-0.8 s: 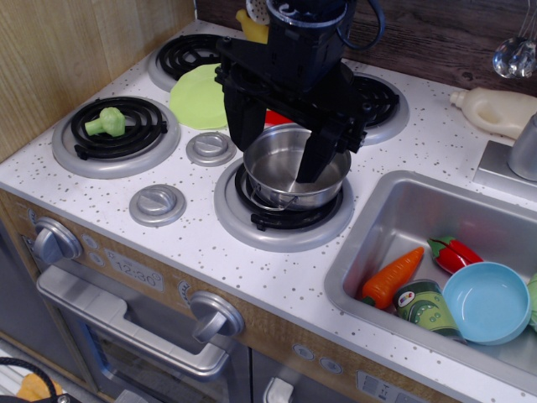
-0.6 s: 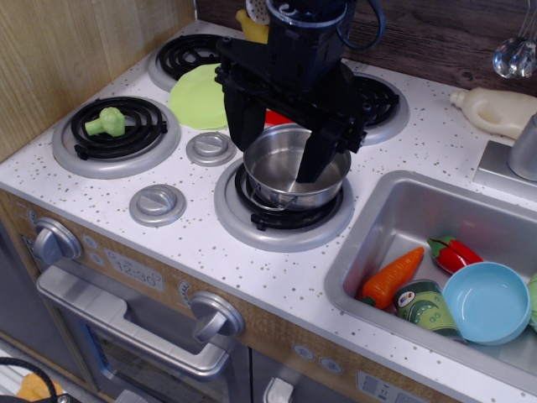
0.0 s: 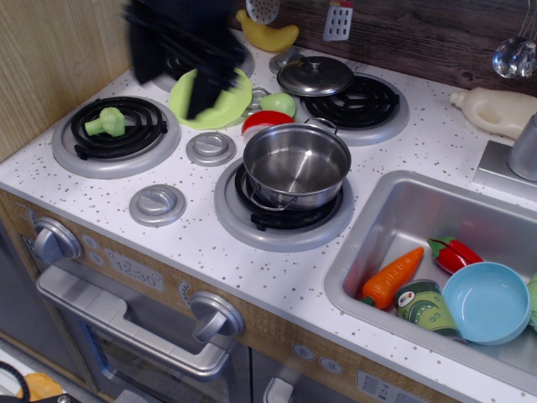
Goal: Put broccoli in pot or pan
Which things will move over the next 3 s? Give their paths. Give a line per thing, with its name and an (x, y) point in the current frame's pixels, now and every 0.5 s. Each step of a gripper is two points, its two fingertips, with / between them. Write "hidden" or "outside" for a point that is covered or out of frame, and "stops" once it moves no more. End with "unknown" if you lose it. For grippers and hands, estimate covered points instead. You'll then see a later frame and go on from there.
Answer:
green toy broccoli: (107, 123) (107, 123) (107, 123) (107, 123) (105, 123) (125, 85) (192, 61)
black robot gripper: (144, 82)/(192, 118) (89, 68)/(123, 97) (89, 95)/(111, 120) (99, 118)/(113, 139) (104, 124)/(115, 141) (127, 91)/(138, 106) (193, 67)/(205, 84)

